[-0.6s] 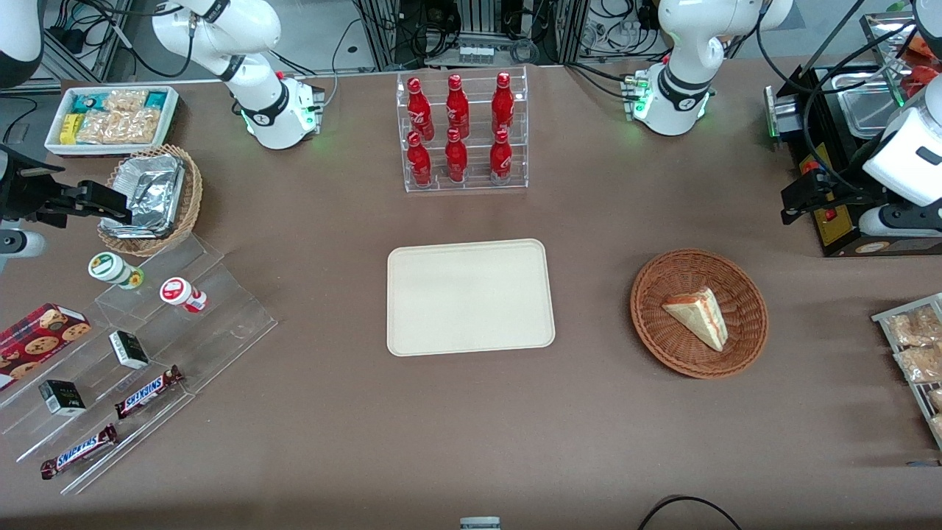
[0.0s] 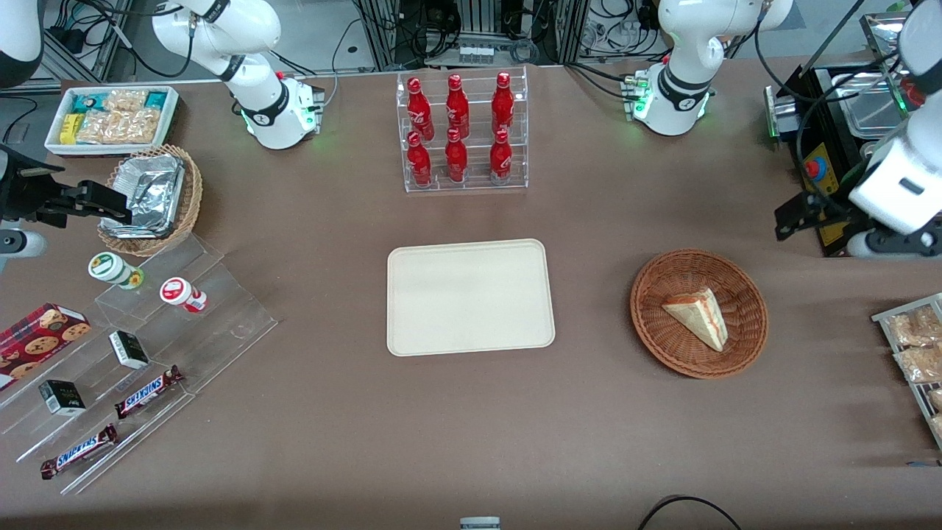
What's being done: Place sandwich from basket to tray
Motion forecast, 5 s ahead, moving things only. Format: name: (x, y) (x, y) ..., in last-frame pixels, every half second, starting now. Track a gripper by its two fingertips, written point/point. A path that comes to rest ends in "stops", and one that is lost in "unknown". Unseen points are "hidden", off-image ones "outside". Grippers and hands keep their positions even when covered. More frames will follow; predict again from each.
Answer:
triangular sandwich: (699, 317) (699, 317) (699, 317) (699, 317) (699, 317) (699, 317) (699, 318) (686, 321) (652, 316) (618, 312) (573, 305)
gripper: (781, 236)/(843, 235) (734, 299)/(782, 289) (706, 306)/(744, 285) (694, 307)/(727, 286) (690, 312)/(721, 290) (686, 316)/(716, 295) (690, 313)/(706, 302) (705, 316)/(712, 311) (722, 314)/(728, 311) (651, 298)/(659, 296) (558, 275)/(565, 274)

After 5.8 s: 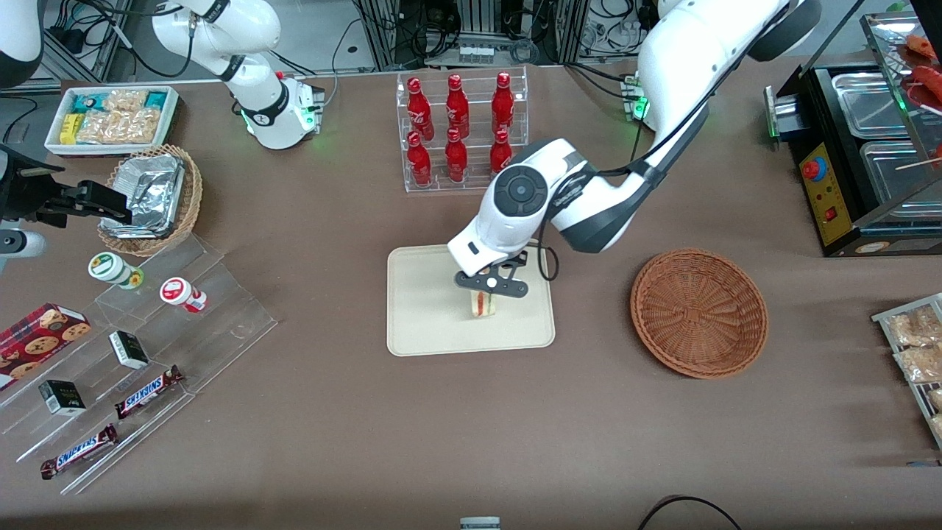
gripper: (483, 265)/(489, 267) (471, 273)/(477, 274) (467, 275)/(473, 275) (457, 278)/(482, 281) (467, 289)/(511, 289) (544, 306)/(593, 295) (617, 302)/(667, 283) (699, 276)/(754, 260) (744, 251)/(801, 241) (779, 215)/(838, 209) (779, 208)/(839, 205)

